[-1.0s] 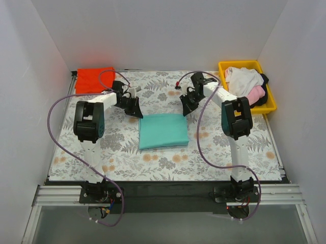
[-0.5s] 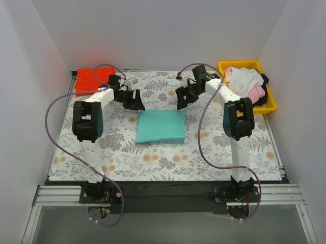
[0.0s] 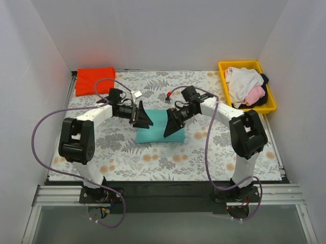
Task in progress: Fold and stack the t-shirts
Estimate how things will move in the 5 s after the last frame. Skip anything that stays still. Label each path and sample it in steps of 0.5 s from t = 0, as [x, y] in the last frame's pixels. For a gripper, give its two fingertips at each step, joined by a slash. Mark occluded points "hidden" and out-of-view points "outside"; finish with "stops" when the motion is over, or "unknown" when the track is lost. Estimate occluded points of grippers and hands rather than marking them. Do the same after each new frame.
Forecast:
teal folded t-shirt: [160, 126] [161, 127] [161, 127] [162, 127] [163, 127] [163, 127] [164, 128] [166, 129] [165, 129] [158, 119] [134, 99]
robot's left gripper: [149, 127]/[154, 124] [147, 141]/[150, 133] [137, 134]/[143, 128] [119, 121]/[126, 114] [116, 128]/[123, 120] [116, 130]/[123, 122] [119, 129]/[125, 120] [135, 130]/[141, 117] [147, 128]/[152, 118] [149, 118]/[149, 118] [121, 91]/[122, 91]
robot's right gripper: [163, 136]/[167, 134] [168, 140]/[173, 144] [173, 132]/[178, 131] [145, 131]/[148, 123] [141, 141]/[143, 133] [136, 141]/[137, 134] [140, 138]/[140, 138] [141, 131]/[141, 131] [141, 132]/[141, 132] [139, 134]/[143, 125] [166, 117]/[176, 107]

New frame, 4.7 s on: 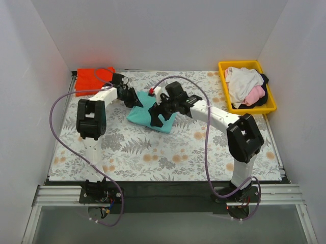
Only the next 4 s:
teal folded t-shirt: [153, 113] [123, 91] [108, 77] [102, 73] [98, 73] [94, 74] [93, 75] [92, 77] [91, 78]
robot's left gripper: [142, 107]/[143, 106] [110, 82]/[111, 82] [99, 70]/[100, 70] [92, 67]/[94, 67] [83, 67]/[84, 67] [81, 71]/[82, 71] [76, 72]/[78, 72] [67, 68]/[82, 71] [95, 45]/[111, 49]
robot's right gripper: [150, 124]/[158, 113] [168, 120]/[177, 111] [168, 121]/[177, 111] [168, 123]/[177, 114] [168, 124]/[177, 115] [168, 126]/[176, 117] [167, 127]/[176, 118] [167, 127]/[176, 118] [199, 101]/[211, 96]

